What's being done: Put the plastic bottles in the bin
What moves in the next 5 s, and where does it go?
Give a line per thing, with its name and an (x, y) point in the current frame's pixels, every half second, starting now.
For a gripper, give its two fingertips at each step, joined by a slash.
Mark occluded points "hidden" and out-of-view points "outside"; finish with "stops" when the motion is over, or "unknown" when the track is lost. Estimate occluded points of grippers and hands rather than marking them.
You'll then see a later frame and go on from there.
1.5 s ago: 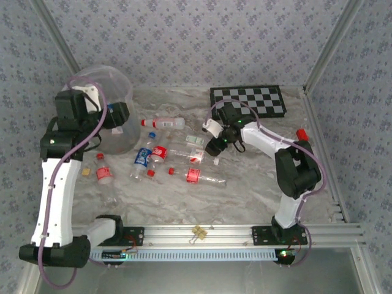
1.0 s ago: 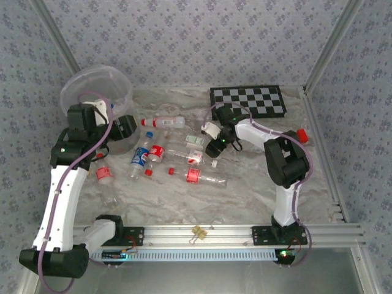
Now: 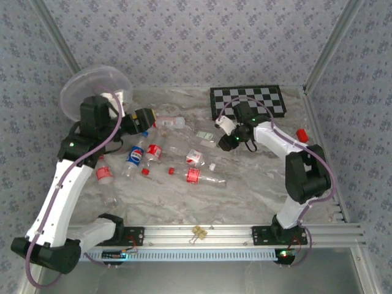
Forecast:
clear bottle with green and white label: (207, 138) (214, 128) (221, 117) (220, 114) (219, 112) (196, 92) (165, 73) (111, 72) (86, 89) (91, 107) (97, 116)
left gripper: (154, 116)/(149, 108) (183, 112)/(176, 104) (211, 107)/(203, 100) (214, 105)/(209, 98) (216, 104)/(212, 99) (190, 83)/(187, 77) (158, 64)/(155, 57) (107, 64)/(102, 56) (84, 79)/(80, 72) (95, 98)/(92, 91) (103, 109)/(99, 101)
right gripper: (221, 146)/(223, 139) (228, 142)/(232, 135) (234, 137)/(240, 131) (229, 136)/(236, 130) (227, 134)/(235, 128) (226, 141)/(239, 130) (224, 146)/(242, 132) (220, 148)/(237, 133) (216, 152)/(232, 135) (213, 153)/(228, 135) (212, 153)/(226, 135)

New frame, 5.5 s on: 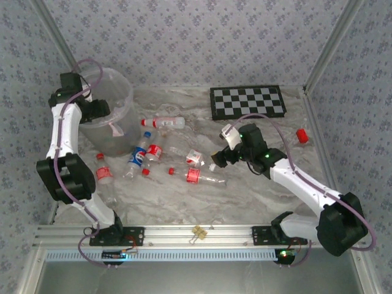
cola bottle with red cap: (199, 177) (199, 177) (199, 177) (198, 177) (201, 159) (208, 130) (205, 121) (200, 122) (189, 113) (142, 80) (123, 90)
left gripper: (110, 110)/(105, 99) (113, 94)/(108, 84) (127, 99)/(122, 89) (142, 103)/(137, 94) (156, 103)/(146, 95) (181, 106)/(168, 100) (195, 103)/(186, 97) (195, 98)/(190, 93) (183, 90)/(177, 85) (133, 61)/(126, 58) (117, 71)/(109, 69)
right gripper: (211, 157)/(222, 137) (212, 168)/(214, 144) (212, 177)/(215, 157) (212, 185)/(216, 170) (217, 176)/(221, 164) (219, 153)/(227, 144) (213, 145)/(224, 136) (208, 148)/(221, 137) (209, 151)/(225, 136) (219, 149)/(237, 136) (222, 151)/(240, 138)

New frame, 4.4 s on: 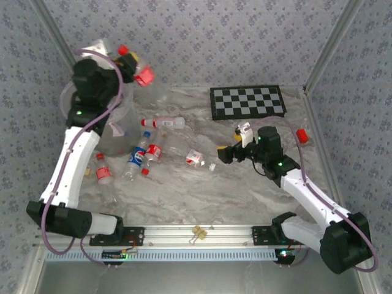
cola bottle with red cap: (146, 78) (126, 88) (107, 98) (103, 102) (104, 104) (104, 110) (109, 122) stops
clear bottle with white cap and red-white label: (189, 156) (189, 156) (189, 156) (189, 156) (189, 156) (190, 156) (192, 157) (192, 157) (192, 157) (192, 157) (198, 150)
left gripper: (137, 59)/(130, 56) (121, 69)/(113, 66) (104, 80)/(96, 77) (101, 84)/(92, 81) (103, 84)/(94, 81) (105, 89)/(98, 85) (114, 104)/(107, 97) (119, 101)/(111, 92) (139, 94)/(131, 85) (167, 109)/(160, 102) (180, 110)/(171, 104)
right gripper: (218, 149)/(236, 136) (221, 150)/(239, 138) (224, 152)/(242, 140) (225, 153)/(243, 141) (224, 154)/(242, 142) (223, 155)/(241, 143) (222, 156)/(240, 143) (215, 158)/(230, 141) (206, 171)/(210, 148) (201, 175)/(206, 154) (205, 169)/(213, 152)

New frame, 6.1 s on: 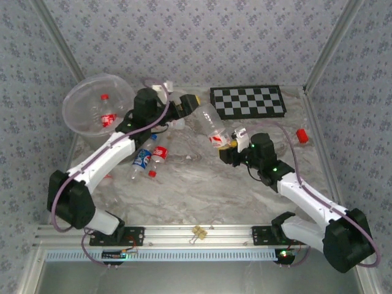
translucent plastic bin: (104, 118) (104, 118) (104, 118) (104, 118) (104, 118) (103, 118) (102, 119) (102, 120) (107, 119) (113, 116) (117, 116)
cola bottle with red cap: (109, 122) (109, 122) (109, 122) (109, 122) (109, 122) (109, 122) (109, 123) (111, 123) (116, 120) (122, 119) (125, 119)
clear bottle with white cap and red-white label: (213, 128) (210, 127) (208, 126) (151, 94) (99, 78) (83, 100) (86, 118) (94, 124) (101, 123) (108, 123) (110, 123)
Pepsi bottle with blue label: (143, 159) (143, 159) (143, 159) (142, 159) (142, 159) (142, 159) (142, 159) (142, 159) (145, 160) (150, 161) (154, 163)
cola bottle with red cap: (160, 153) (160, 153) (160, 153) (160, 153) (160, 153) (160, 153) (160, 153) (163, 153) (169, 154) (173, 155) (176, 156)
left gripper: (199, 100)/(185, 97) (202, 102)/(191, 98) (205, 104)/(197, 100) (142, 74)/(134, 68) (88, 58)/(79, 51) (78, 79)/(71, 72) (88, 101)/(80, 94) (99, 109)/(91, 101) (106, 108)/(98, 100) (112, 106)/(104, 97) (113, 104)/(105, 93)
right gripper: (221, 149)/(232, 143) (214, 151)/(229, 141) (208, 152)/(226, 138) (208, 151)/(226, 136) (210, 151)/(227, 134) (210, 152)/(226, 135) (209, 154)/(225, 136) (209, 154)/(224, 135) (208, 154)/(223, 135) (206, 154)/(221, 134) (201, 152)/(215, 132)

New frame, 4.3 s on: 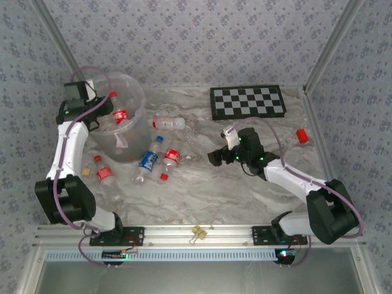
translucent plastic bin: (111, 116) (115, 116) (119, 116) stops
cola bottle with pale red label: (108, 179) (108, 180) (108, 180) (108, 180) (107, 180) (106, 178) (100, 172) (77, 143) (109, 100) (147, 87) (162, 92)
Pepsi bottle with blue label: (148, 160) (153, 162) (157, 164) stops
left gripper: (112, 107)/(104, 99) (113, 105)/(105, 95) (113, 102)/(106, 91) (114, 126)/(103, 127) (115, 149)/(100, 163) (114, 168)/(97, 191) (107, 168)/(95, 182) (90, 147)/(80, 157) (117, 113)/(110, 113) (150, 102)/(142, 94) (165, 105)/(153, 93)
right gripper: (208, 154)/(223, 135) (203, 153)/(217, 133) (198, 151)/(211, 130) (202, 149)/(216, 128) (207, 146)/(221, 126) (210, 144)/(224, 124) (211, 144)/(226, 124) (211, 143)/(226, 123) (209, 121)/(219, 106) (201, 100)/(208, 89) (190, 89)/(198, 80)

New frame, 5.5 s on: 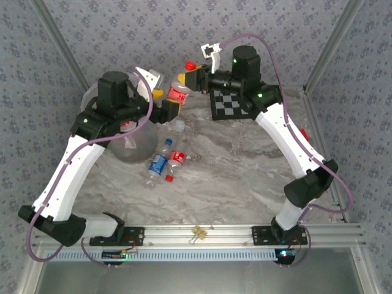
cola bottle with pale red label: (176, 97) (176, 104) (167, 99) (100, 75) (96, 90) (100, 94) (98, 92) (105, 92) (110, 94) (111, 99) (113, 107)
left gripper: (180, 108)/(163, 92) (188, 104)/(173, 89) (177, 97)/(167, 89) (110, 65)/(98, 64) (103, 73)/(91, 75) (107, 81)/(95, 81) (104, 77)/(92, 77) (108, 79)/(93, 75) (109, 78)/(94, 73) (107, 74)/(96, 71) (110, 85)/(102, 81)
right gripper: (179, 78)/(188, 71) (176, 86)/(185, 77) (178, 90)/(192, 75) (202, 106)/(217, 93) (205, 110)/(221, 97) (206, 111)/(222, 98) (206, 113)/(222, 100) (206, 114)/(222, 101) (205, 116)/(221, 103) (204, 118)/(221, 105) (200, 122)/(216, 98)

